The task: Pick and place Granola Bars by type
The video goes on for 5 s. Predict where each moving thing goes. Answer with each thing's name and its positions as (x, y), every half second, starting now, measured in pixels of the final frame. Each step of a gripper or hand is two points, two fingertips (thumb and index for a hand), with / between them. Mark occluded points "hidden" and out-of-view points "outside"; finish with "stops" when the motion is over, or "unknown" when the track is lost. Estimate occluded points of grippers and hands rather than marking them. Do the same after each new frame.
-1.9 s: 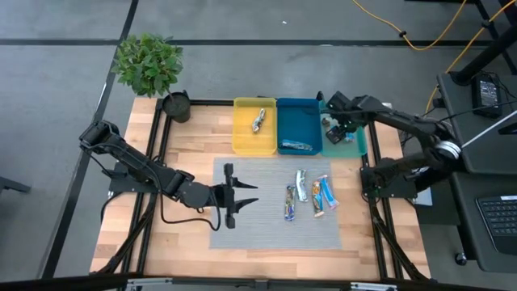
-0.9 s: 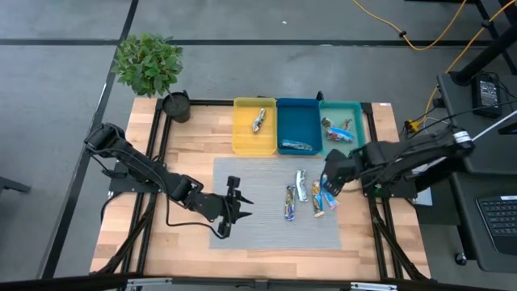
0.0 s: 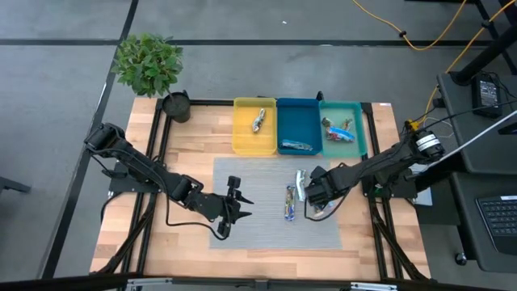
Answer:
blue and pink granola bar: (328, 192) (328, 192) (326, 192) hidden hidden hidden (331, 136) (337, 128) (338, 124) (341, 126) (345, 129)
robot's right gripper: (323, 193)/(336, 179) (326, 199)/(338, 186) (324, 197)/(331, 189) (329, 197)/(330, 196) (328, 194)/(329, 194) (317, 172)/(318, 172) (329, 142)/(329, 142) (345, 119)/(346, 119) (346, 120)/(346, 120) (342, 126)/(343, 126) (349, 132)/(349, 132)

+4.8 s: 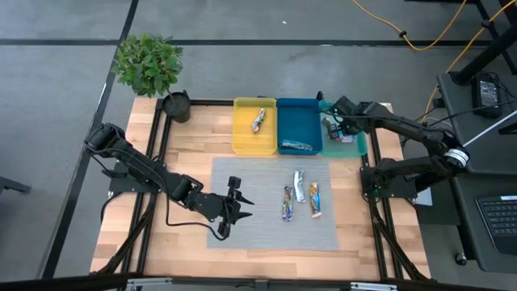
blue and pink granola bar: (344, 128) (347, 131) (348, 133) (347, 135) (352, 137) stops
robot's right gripper: (347, 130)/(348, 129) (347, 132)/(348, 132) (344, 133)/(347, 133) (340, 136)/(347, 134) (331, 131)/(339, 128) (320, 127)/(327, 122) (312, 150)/(318, 144) (316, 189)/(321, 181) (316, 206)/(318, 197) (315, 213)/(318, 204) (311, 208)/(319, 195)

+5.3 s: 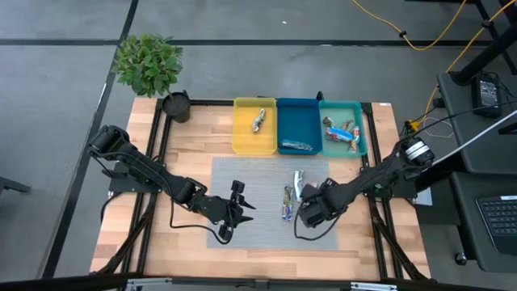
orange and blue granola bar: (315, 200) (315, 199) (316, 198) (314, 192) (301, 187) (297, 192) (285, 203) (277, 211) (274, 213) stops
robot's left gripper: (256, 210)/(253, 218) (256, 210)/(253, 218) (256, 210)/(253, 218) (256, 210)/(253, 218) (256, 207)/(255, 216) (264, 208)/(262, 217) (272, 212)/(267, 225) (272, 198)/(270, 216) (273, 199)/(270, 218) (274, 200)/(271, 219) (273, 205)/(272, 215)
robot's right gripper: (310, 209)/(320, 195) (312, 208)/(319, 195) (317, 201)/(318, 199) (318, 195)/(319, 193) (305, 191)/(306, 189) (298, 200)/(300, 198) (284, 215)/(284, 213) (279, 216)/(279, 214) (279, 217)/(279, 216) (270, 217)/(270, 216) (270, 216)/(270, 214)

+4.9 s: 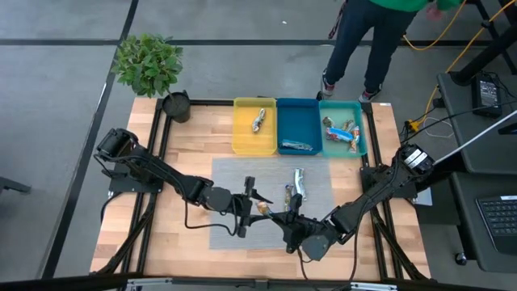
orange and blue granola bar: (271, 214) (270, 213) (268, 210) (270, 207) (260, 184) (254, 136) hidden hidden (249, 136) stops
person's hand: (427, 16)/(431, 21) outside (418, 14)/(421, 18) (434, 12)/(438, 15) (441, 17)/(444, 22) outside (415, 22)/(418, 27) (417, 37)/(420, 42) (423, 50)/(427, 54) (448, 55)/(449, 60) outside
robot's left gripper: (273, 203)/(271, 216) (272, 210)/(272, 211) (271, 208)/(271, 209) (270, 207)/(270, 208) (266, 185)/(266, 185) (259, 134)/(259, 134) (247, 110)/(247, 111) (250, 120)/(251, 120) (249, 116)/(250, 119) (268, 123)/(270, 133) (277, 165)/(275, 176)
robot's right gripper: (270, 217)/(270, 216) (270, 213)/(270, 212) (269, 212)/(269, 210) (273, 214)/(274, 207) (289, 200)/(293, 189) (298, 181)/(301, 171) (293, 181)/(293, 170) (290, 183)/(289, 172) (292, 183)/(291, 172) stops

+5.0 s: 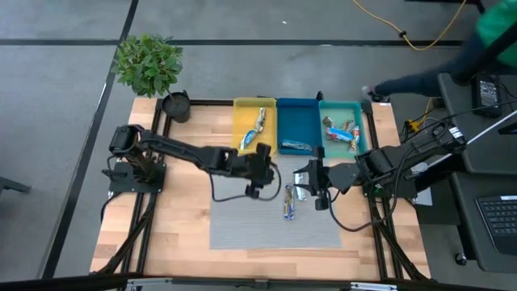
silver granola bar: (300, 184) (300, 184) (300, 184) (300, 184) (300, 184) (300, 184) (300, 184) (299, 184) (297, 183) (292, 175) (285, 164)
robot's left gripper: (277, 165)/(275, 176) (279, 187)/(273, 196) (286, 196)/(280, 204) (286, 193)/(280, 201) (283, 179)/(278, 186) (278, 153)/(274, 161) (267, 131)/(266, 141) (262, 120)/(262, 131) (256, 110)/(256, 120) (249, 99)/(249, 109) (233, 88)/(236, 98)
robot's right gripper: (294, 184)/(294, 173) (295, 176)/(296, 165) (300, 176)/(302, 165) (303, 192)/(305, 182) (303, 191)/(308, 180) (300, 195)/(308, 181) (297, 194)/(306, 182) (300, 191)/(304, 185) (301, 189)/(302, 187) (295, 178)/(297, 175) (290, 162)/(291, 159)

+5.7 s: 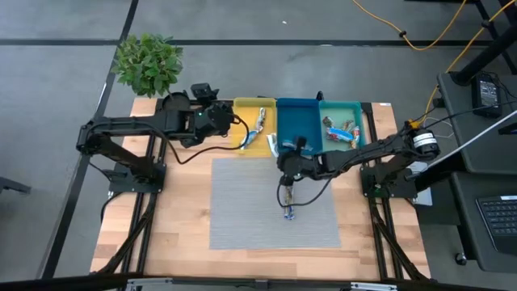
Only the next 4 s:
silver granola bar: (275, 149) (269, 146) (263, 144) (259, 138) (256, 127) (253, 116) (253, 115) (254, 121) (254, 126)
robot's left gripper: (218, 90)/(223, 101) (212, 87)/(217, 98) (208, 85)/(212, 96) (207, 86)/(211, 97) (207, 86)/(211, 97) (207, 86)/(211, 97) (207, 87)/(212, 98) stops
robot's right gripper: (278, 156)/(279, 153) (276, 143)/(277, 141) (266, 152)/(266, 150) (267, 138)/(267, 136) (272, 115)/(272, 113) (260, 111)/(260, 109) (254, 120)/(254, 118) (254, 122)/(255, 118) (257, 134)/(257, 128)

